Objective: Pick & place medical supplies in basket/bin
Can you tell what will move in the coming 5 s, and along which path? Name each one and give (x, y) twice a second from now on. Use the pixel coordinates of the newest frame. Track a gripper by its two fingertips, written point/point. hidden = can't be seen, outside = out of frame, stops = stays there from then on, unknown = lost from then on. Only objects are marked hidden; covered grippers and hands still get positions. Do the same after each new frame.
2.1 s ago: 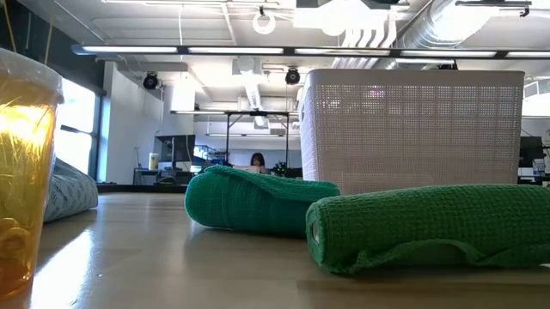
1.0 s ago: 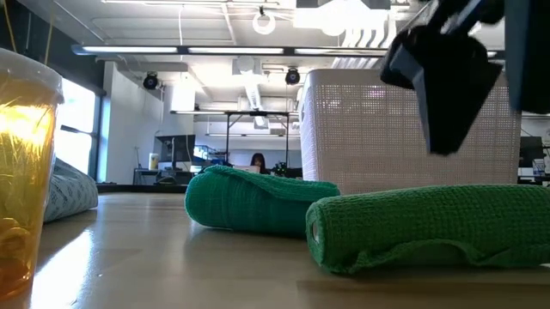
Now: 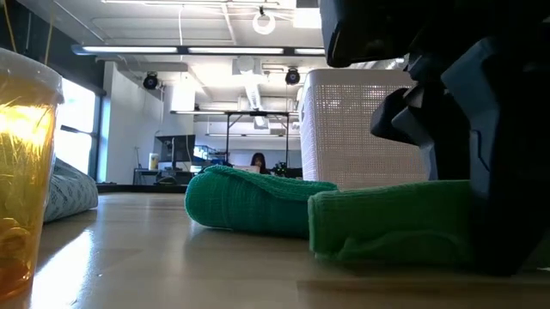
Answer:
dark green bandage roll: (438, 223) (415, 112) (391, 1) hidden hidden hidden hidden hidden hidden hidden hidden
robot's left gripper: outside outside outside outside outside outside outside outside outside outside (286, 35)/outside
robot's right gripper: (490, 258)/(462, 252) (505, 162)/(488, 168) (370, 10)/(372, 16) (391, 38)/(391, 40) (420, 89)/(418, 91) (437, 104)/(434, 107) (443, 97)/(440, 102) (367, 18)/(372, 32) outside outside outside

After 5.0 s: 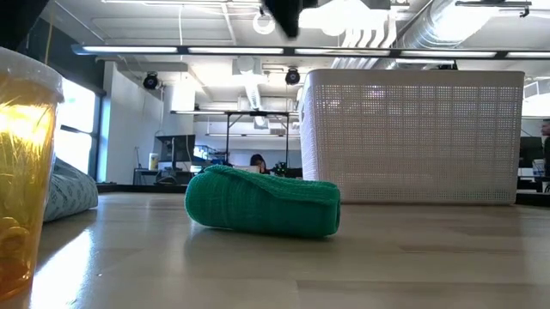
teal bandage roll: (261, 203) (261, 203) (276, 202) (310, 143) (348, 54) hidden (377, 26) (396, 57) hidden hidden hidden
robot's left gripper: (286, 35)/outside (265, 164)/(241, 149) (261, 196)/(238, 194) (264, 176)/(257, 171) (343, 23)/(347, 13) outside (377, 14)/(381, 6) (387, 61)/(392, 55) (380, 76)/(393, 61) (361, 42)/(371, 25) (294, 24)/(298, 6)

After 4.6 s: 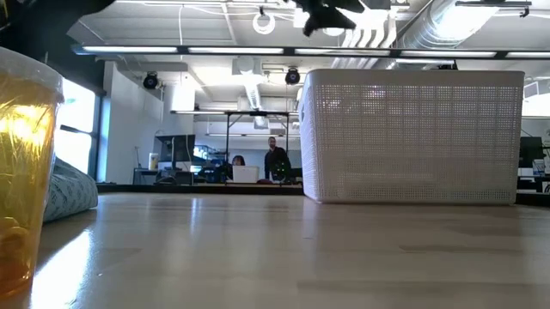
robot's left gripper: (356, 27)/(365, 10) (276, 19)/(279, 2) outside outside outside outside outside outside outside outside outside
robot's right gripper: outside outside outside outside outside outside outside outside outside outside outside/(23, 16)

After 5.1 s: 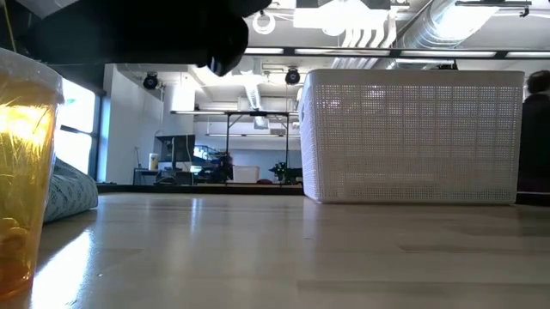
amber plastic container: (14, 173) (15, 174) (15, 175) (23, 179) (25, 182) (118, 73) (221, 5) (318, 12) (327, 70) hidden hidden
robot's right gripper: outside/(28, 33) outside/(19, 92) outside/(23, 102) outside/(20, 105) outside/(26, 110) outside/(53, 47) outside outside (317, 56)/(324, 64) (320, 104)/(329, 112) (329, 126)/(338, 132)

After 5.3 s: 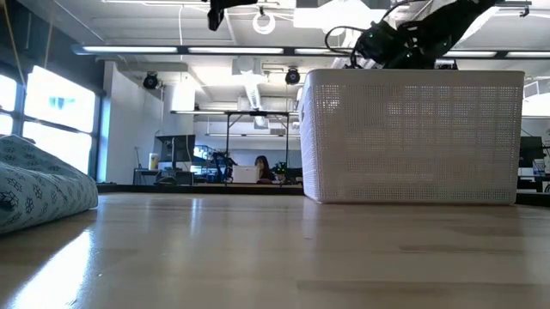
robot's left gripper: (258, 2)/outside (258, 3)/outside (257, 4)/outside (257, 4)/outside (257, 4)/outside (258, 2)/outside (258, 0)/outside outside outside outside outside
robot's right gripper: (328, 128)/(336, 135) (329, 134)/(340, 140) (323, 155)/(335, 160) (322, 162)/(334, 167) (321, 163)/(334, 168) (325, 149)/(338, 155) (325, 118)/(336, 126) (340, 69)/(350, 83) (360, 19)/(363, 45) outside outside

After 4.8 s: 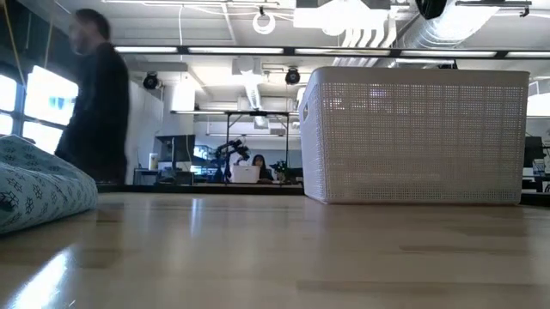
star-patterned blue cloth: (34, 186) (34, 186) (34, 186) (34, 186) (34, 186) (34, 186) (34, 186) (41, 171) (56, 134) (44, 178) (41, 189)
small pale packet: hidden hidden hidden hidden hidden hidden hidden hidden (144, 5) (251, 1) (299, 3)

